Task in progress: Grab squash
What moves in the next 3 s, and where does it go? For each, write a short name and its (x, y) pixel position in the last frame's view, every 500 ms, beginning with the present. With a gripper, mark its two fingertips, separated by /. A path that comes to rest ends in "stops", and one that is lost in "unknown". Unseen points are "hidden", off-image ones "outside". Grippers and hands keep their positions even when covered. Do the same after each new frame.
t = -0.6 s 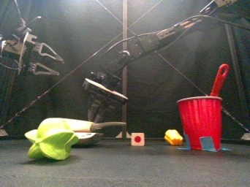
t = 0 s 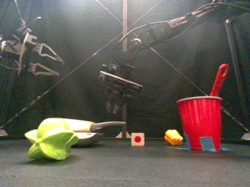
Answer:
right gripper: (108, 112)/(115, 113) (128, 117)/(139, 119) (149, 123)/(164, 124) (159, 130)/(177, 131) (163, 137)/(182, 138) (165, 140)/(181, 140) (167, 143)/(180, 142)

